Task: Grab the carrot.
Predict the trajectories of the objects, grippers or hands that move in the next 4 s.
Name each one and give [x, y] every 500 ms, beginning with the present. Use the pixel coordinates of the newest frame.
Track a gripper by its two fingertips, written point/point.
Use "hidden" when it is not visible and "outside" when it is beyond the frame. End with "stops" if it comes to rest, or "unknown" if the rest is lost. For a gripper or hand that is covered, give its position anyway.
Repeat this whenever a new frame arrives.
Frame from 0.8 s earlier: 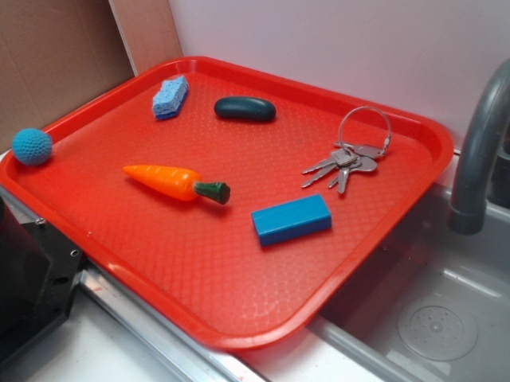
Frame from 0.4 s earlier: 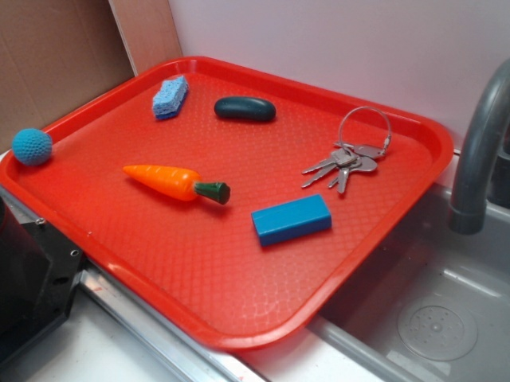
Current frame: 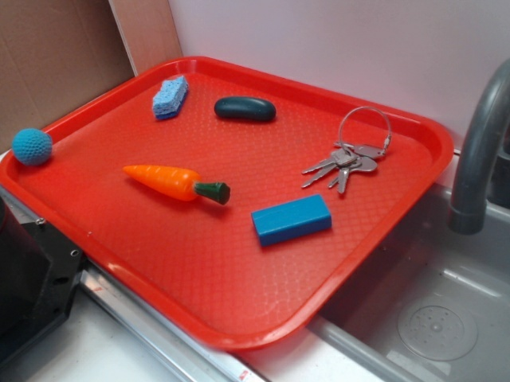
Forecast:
robot's right gripper: outside [182, 10]/[203, 28] [200, 77]/[180, 109] [193, 108]/[151, 142] [187, 96]/[152, 131] [191, 125]/[165, 160] [180, 174]/[148, 213] [187, 189]/[163, 221] [182, 177]/[168, 207]

